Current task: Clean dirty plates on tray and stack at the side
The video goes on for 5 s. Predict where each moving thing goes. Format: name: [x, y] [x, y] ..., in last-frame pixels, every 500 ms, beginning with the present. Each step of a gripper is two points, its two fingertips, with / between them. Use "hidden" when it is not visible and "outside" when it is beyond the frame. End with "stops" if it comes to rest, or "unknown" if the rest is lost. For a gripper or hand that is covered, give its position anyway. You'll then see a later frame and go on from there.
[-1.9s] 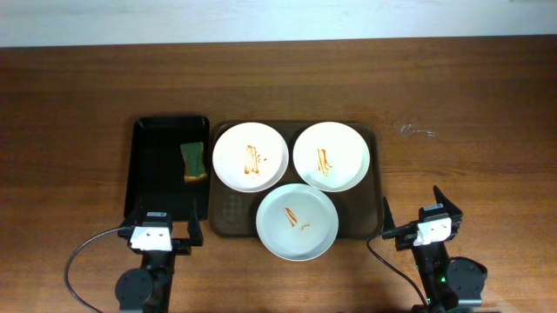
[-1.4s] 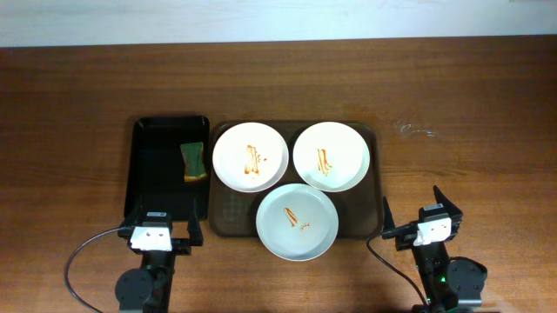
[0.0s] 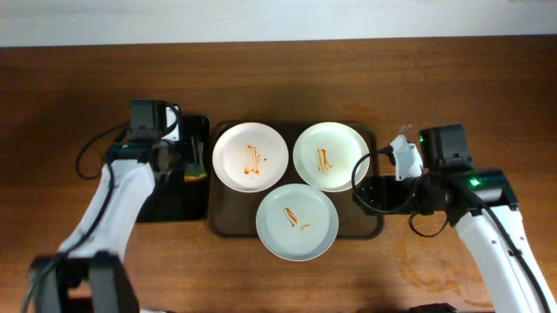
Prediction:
green and yellow sponge: [194, 162] [194, 163] [174, 171] [181, 181] [179, 168] [175, 150] [179, 138] [214, 153] [248, 169] [279, 185] [295, 208]
robot's left gripper: [169, 150]/[195, 146] [188, 159]/[192, 159] [168, 165]/[168, 165] [185, 169]/[185, 169] [182, 169]/[182, 169] [181, 165]/[181, 165] [164, 124]/[164, 124] [150, 106]/[150, 106] [186, 150]/[186, 150] [284, 181]/[284, 181] [296, 207]/[296, 207]
robot's right gripper: [355, 197]/[389, 197] [355, 196]/[388, 196] [354, 195]/[388, 195] [354, 199]/[388, 199] [338, 218]/[347, 218] [333, 218]/[334, 218] [333, 212]/[333, 212] stops

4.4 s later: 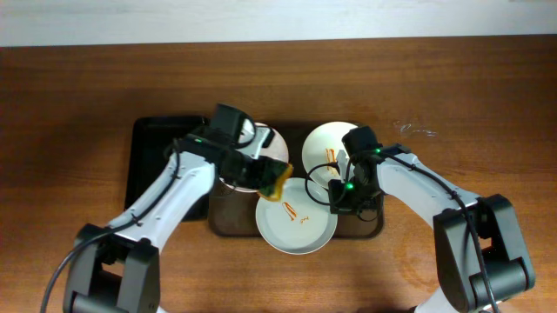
green and yellow sponge: [276, 181] [291, 204] [299, 214] [266, 199] [211, 175] [185, 168] stops
pale blue plate: [297, 216] [297, 216] [297, 216] [307, 204] [325, 184] [328, 163] [344, 154] [394, 160] [433, 165] stops
robot's left gripper: [275, 176]/[275, 176] [297, 200]/[297, 200] [310, 219]/[310, 219] [266, 198]/[266, 198] [208, 162]/[208, 162] [171, 163]/[171, 163] stops
robot's right gripper: [333, 212]/[333, 212] [333, 212]/[334, 212] [333, 212]/[334, 212] [335, 215]/[335, 215] [369, 185]/[369, 185] [359, 151]/[359, 151] [363, 152]/[363, 152] [482, 177]/[482, 177] [441, 152]/[452, 159] [293, 167]/[304, 167] [286, 173]/[290, 173]

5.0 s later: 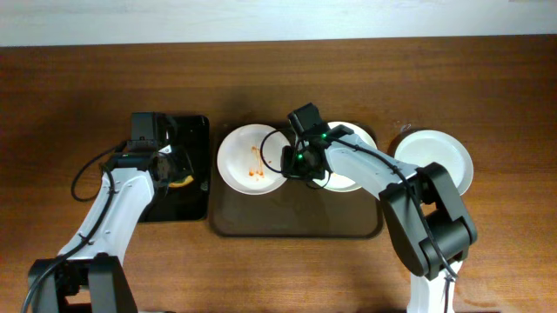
green and yellow sponge: [181, 170] [238, 166] [273, 178] [237, 183] [209, 174] [181, 165] stops
pale pink plate: [255, 159] [255, 176] [255, 176] [256, 181] [294, 165] [332, 149] [332, 142] [444, 143] [437, 156] [433, 164] [433, 164]
pale green plate: [340, 156] [340, 156] [340, 156] [340, 156] [340, 156] [340, 156] [340, 156] [340, 156] [340, 156] [336, 157] [318, 171]
robot's left gripper: [173, 163]/[173, 163] [237, 163]/[237, 163] [270, 174]/[270, 174] [231, 182]/[231, 182] [192, 148]/[192, 148] [175, 160]/[175, 160] stops
robot's right gripper: [286, 173]/[290, 173] [291, 180]/[291, 180] [291, 180]/[291, 180] [291, 182]/[291, 182] [307, 174]/[308, 174] [367, 140]/[367, 140] [374, 133]/[374, 133] [481, 164]/[481, 164] [425, 159]/[439, 170] [356, 184]/[368, 189] [353, 192]/[354, 192]

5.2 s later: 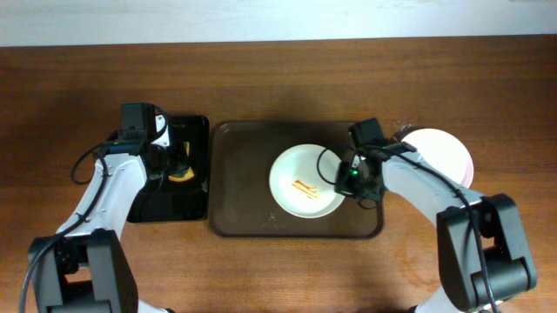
green and yellow sponge: [181, 163] [243, 176] [304, 190] [278, 174] [275, 162] [238, 160] [199, 157] [187, 158] [185, 160] [185, 158] [186, 165]
pale green plate: [308, 181] [301, 180] [295, 178] [295, 171] [293, 175] [306, 171] [322, 166] [329, 154] [337, 143] [375, 146] [436, 149]
robot's left gripper: [176, 158]/[176, 158] [257, 161]/[257, 161] [308, 184]/[308, 184] [271, 169]/[271, 169] [270, 156]/[270, 156] [248, 165]/[248, 165] [191, 146]/[191, 146] [179, 152]/[179, 152] [179, 152]/[179, 152] [179, 149]/[179, 149] [185, 159]/[186, 159]
robot's right gripper: [342, 190]/[343, 190] [329, 182]/[331, 183] [330, 184]/[331, 184] [330, 185]/[331, 185] [330, 188]/[330, 188] [330, 188]/[330, 188] [349, 170]/[349, 170] [374, 150]/[374, 150] [360, 138]/[360, 138] [418, 141]/[418, 141] [477, 167]/[477, 167]

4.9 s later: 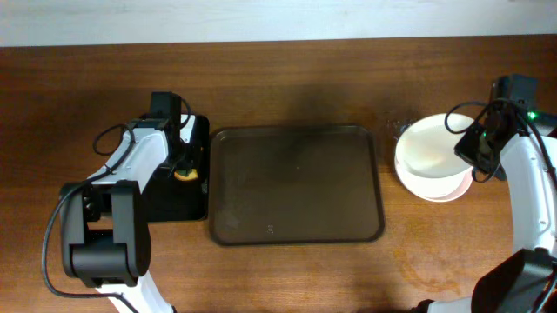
pale green plate: [437, 146] [434, 163] stops
robot's left gripper: [185, 158]/[185, 158] [177, 148]/[186, 148] [186, 155]/[186, 155] [179, 153]/[186, 153] [178, 161]/[187, 160] [180, 168]/[188, 167] [183, 175]/[189, 174] [162, 158]/[191, 154] [145, 180]/[193, 178] [140, 193]/[190, 192] [140, 193]/[190, 192]
robot's right gripper: [477, 162]/[477, 163] [448, 169]/[461, 177] [436, 167]/[442, 169] [436, 167]/[442, 169] [436, 168]/[441, 170] [436, 169]/[441, 171] [436, 170]/[441, 172] [431, 162]/[446, 168] [420, 189]/[470, 199] [429, 202]/[480, 212] [424, 201]/[479, 201]

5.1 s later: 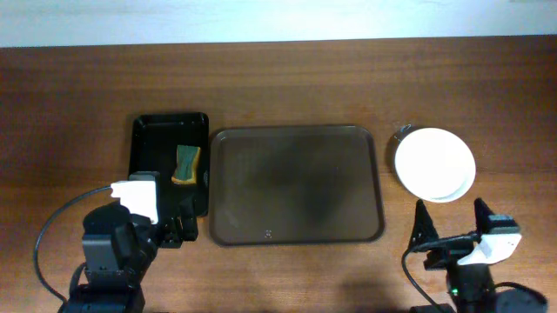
robot's right gripper: [420, 200]/[474, 199] [390, 194]/[435, 192] stops

